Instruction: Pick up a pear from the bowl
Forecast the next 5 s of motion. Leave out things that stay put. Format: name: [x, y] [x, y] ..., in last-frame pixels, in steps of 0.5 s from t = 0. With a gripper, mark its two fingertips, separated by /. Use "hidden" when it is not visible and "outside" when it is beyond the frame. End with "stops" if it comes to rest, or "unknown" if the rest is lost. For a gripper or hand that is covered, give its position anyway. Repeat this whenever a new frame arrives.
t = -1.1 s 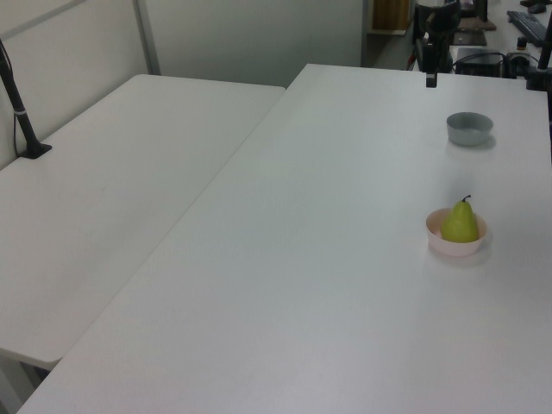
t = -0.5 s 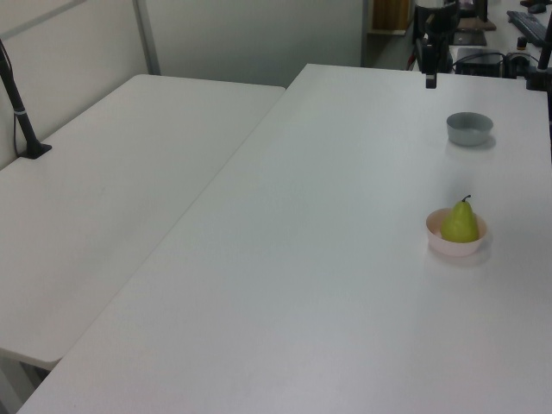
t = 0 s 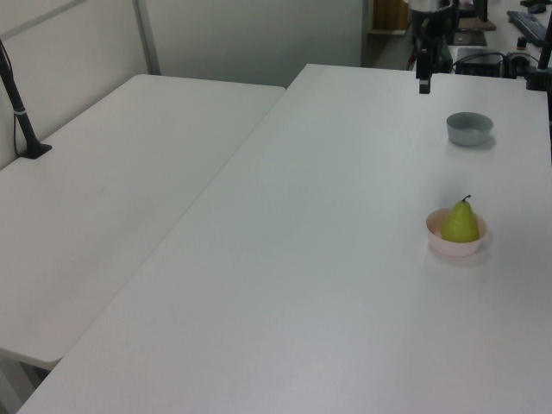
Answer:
green pear: [460, 224] [460, 224] [460, 224] [460, 224] [460, 224] [459, 224] [458, 217] [460, 171] [443, 143] [430, 127] [415, 158]
gripper: [432, 75]/[424, 94] [423, 108]/[427, 128] [443, 135]/[454, 155] [453, 178]/[467, 201] [455, 204]/[471, 228] [458, 212]/[472, 231] [457, 205]/[470, 223] [460, 160]/[475, 176] [442, 123]/[448, 137] [434, 112]/[437, 124] [419, 148]/[422, 161]

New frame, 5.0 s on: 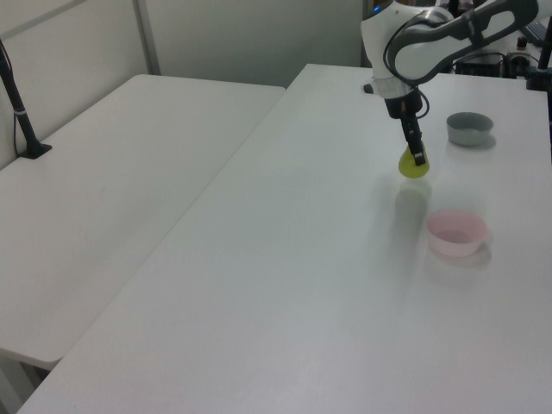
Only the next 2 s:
gripper: [419, 150]/[422, 163] [415, 154]/[419, 171] [410, 140]/[414, 158] [424, 71]/[414, 88] [437, 60]/[422, 77]

